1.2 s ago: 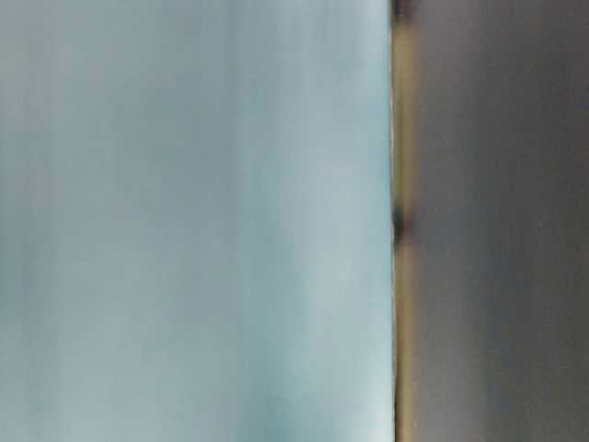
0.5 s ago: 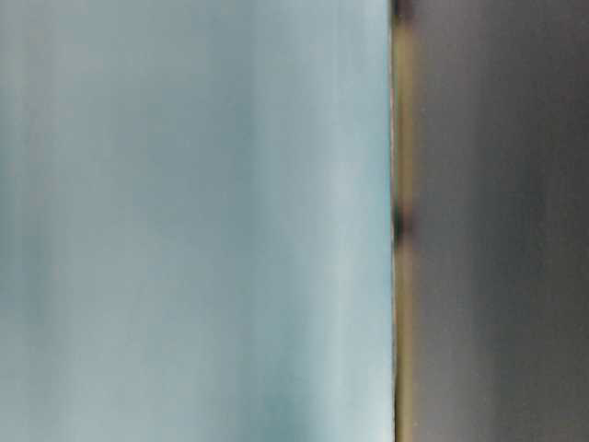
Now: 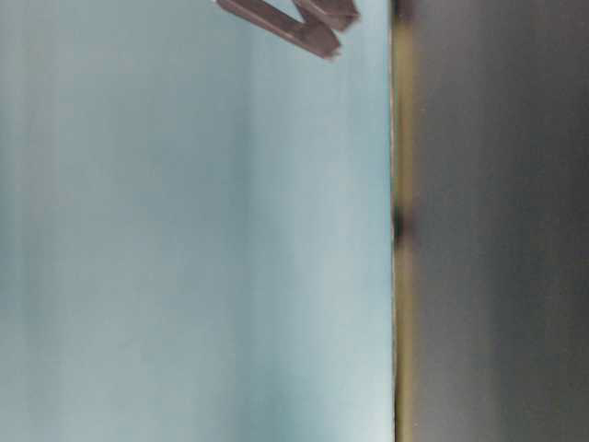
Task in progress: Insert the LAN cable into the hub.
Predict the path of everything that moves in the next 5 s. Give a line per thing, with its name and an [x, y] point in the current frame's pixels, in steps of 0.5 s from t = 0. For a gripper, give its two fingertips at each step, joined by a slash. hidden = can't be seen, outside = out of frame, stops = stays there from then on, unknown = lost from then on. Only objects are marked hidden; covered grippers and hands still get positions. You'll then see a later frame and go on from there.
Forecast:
gray USB hub: hidden hidden hidden hidden [574, 302] [545, 327] [515, 351] [504, 362] stops
left gripper: outside outside [587, 357]/[587, 378] [587, 346]/[587, 363] [573, 347]/[579, 361] [532, 370]/[553, 384] [492, 393]/[526, 406] [476, 404]/[517, 417] [477, 403]/[517, 416] [475, 401]/[514, 413] [478, 399]/[518, 411]
right gripper: [335, 55]/[355, 22] [348, 66]/[368, 38] [360, 76]/[380, 53] [377, 65]/[399, 41] [417, 68]/[436, 45] [488, 103]/[499, 83] [559, 137]/[562, 122] [587, 154]/[587, 150] [572, 179]/[577, 177] [528, 240]/[544, 237] [513, 255]/[530, 252]

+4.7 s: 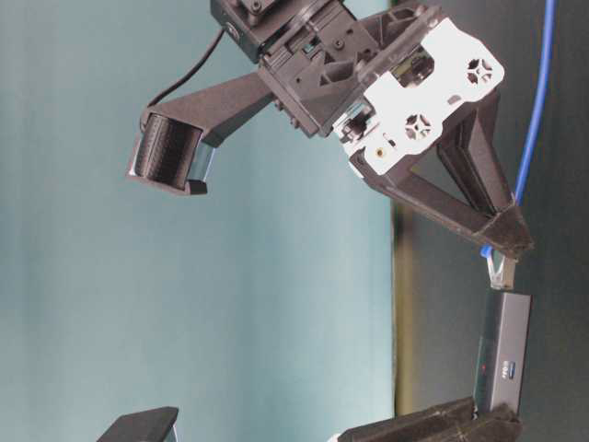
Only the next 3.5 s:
gray USB hub: [503, 359] [506, 356] [509, 353] [516, 346] [521, 332] [522, 319] [522, 323] [531, 341]
blue LAN cable: [531, 147] [537, 147] [542, 147] [556, 150] [565, 173] [568, 207] [567, 213] [567, 229]
left gripper: [475, 401]/[514, 413] [481, 398]/[521, 409] [487, 395]/[527, 406] [492, 388]/[531, 400] [492, 374]/[531, 386] [487, 358]/[524, 369] [488, 360]/[525, 372] [500, 378]/[537, 391]
right gripper: [510, 255]/[526, 252] [515, 254]/[533, 251] [521, 253]/[539, 251] [533, 256]/[550, 253] [546, 257]/[563, 254] [557, 254]/[574, 251] [569, 229]/[583, 227] [573, 186]/[587, 178]

